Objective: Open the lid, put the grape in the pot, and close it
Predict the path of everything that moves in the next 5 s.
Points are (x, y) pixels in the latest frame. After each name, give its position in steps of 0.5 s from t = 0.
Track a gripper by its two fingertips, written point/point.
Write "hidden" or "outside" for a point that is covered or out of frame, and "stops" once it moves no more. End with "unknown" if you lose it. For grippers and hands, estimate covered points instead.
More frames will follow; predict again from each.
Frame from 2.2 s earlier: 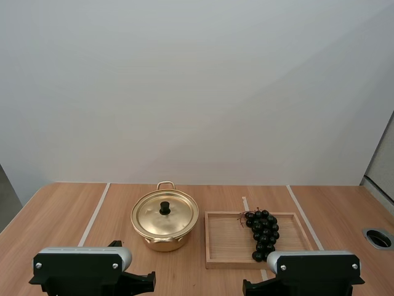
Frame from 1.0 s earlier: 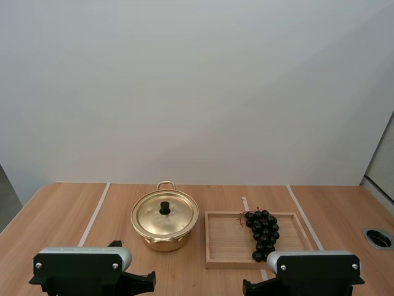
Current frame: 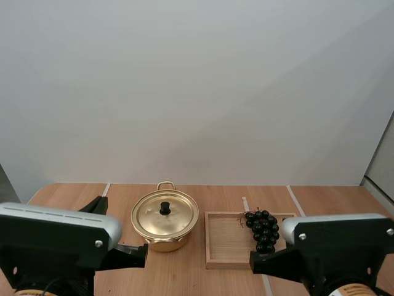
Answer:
gold pot lid with black knob: (164, 213) (164, 213) (164, 213) (164, 213) (164, 213) (164, 213) (163, 185) (161, 156) (154, 127) (153, 128) (143, 79)
bunch of dark grapes: (263, 233) (263, 233) (263, 233) (263, 233) (263, 233) (263, 233) (263, 233) (263, 233) (263, 233) (261, 232) (259, 203)
robot's left gripper: (103, 206)/(103, 206) (81, 178)/(82, 178) (100, 181)/(140, 189) (153, 187)/(177, 201) (160, 195)/(180, 209) (159, 202)/(178, 215) (165, 207)/(172, 212) (161, 154)/(170, 160) (150, 112)/(161, 121) (149, 115)/(161, 125) (145, 91)/(158, 102)
robot's right gripper: (288, 226)/(288, 226) (294, 219)/(294, 219) (268, 216)/(311, 215) (264, 218)/(306, 219) (267, 219)/(308, 219) (266, 220)/(308, 220) (268, 216)/(310, 216) (259, 207)/(293, 207) (250, 223)/(279, 223) (249, 240)/(277, 238) (254, 233)/(275, 231)

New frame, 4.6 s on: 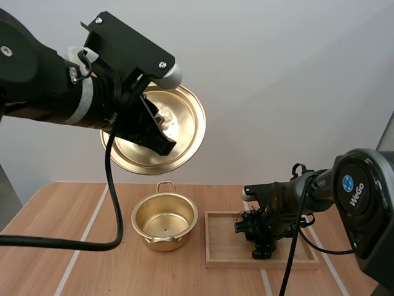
gold pot lid with black knob: (153, 128) (140, 66) (113, 10) hidden hidden hidden (73, 0) (108, 76) (143, 159) (159, 206) (162, 208)
bunch of dark grapes: (261, 232) (258, 195) (229, 167) (179, 180) (166, 201) (165, 217) (166, 222) stops
robot's left gripper: (149, 116)/(161, 126) (140, 71)/(155, 83) outside outside outside outside outside (112, 62)/(127, 72) (154, 164)/(162, 172) (160, 198)/(167, 204) (163, 200)/(170, 206)
robot's right gripper: (250, 239)/(277, 237) (255, 229)/(275, 227) (232, 165)/(251, 160) (166, 181)/(183, 169) (165, 210)/(179, 198) (159, 211)/(182, 193) (187, 187)/(188, 187) (232, 178)/(232, 178) (256, 196)/(256, 196) (262, 203)/(262, 203) (262, 203)/(262, 203)

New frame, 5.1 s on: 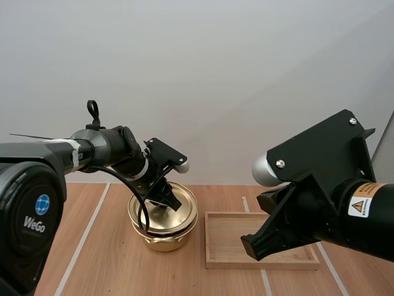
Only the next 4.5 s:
robot's left gripper: (165, 199)/(172, 205) (164, 197)/(176, 207) (161, 189)/(180, 205) (154, 186)/(155, 188) (136, 197)/(136, 197) (118, 191)/(118, 191) (123, 203)/(123, 203) (124, 235)/(124, 235) (124, 250)/(124, 250) (124, 251)/(124, 251)
robot's right gripper: (262, 203)/(262, 203) (262, 203)/(262, 203) (262, 204)/(262, 204) (271, 204)/(271, 204) (289, 206)/(289, 206) (278, 209)/(278, 209) (273, 224)/(274, 224) (279, 247)/(279, 247) (279, 261)/(279, 261) (280, 262)/(280, 262)

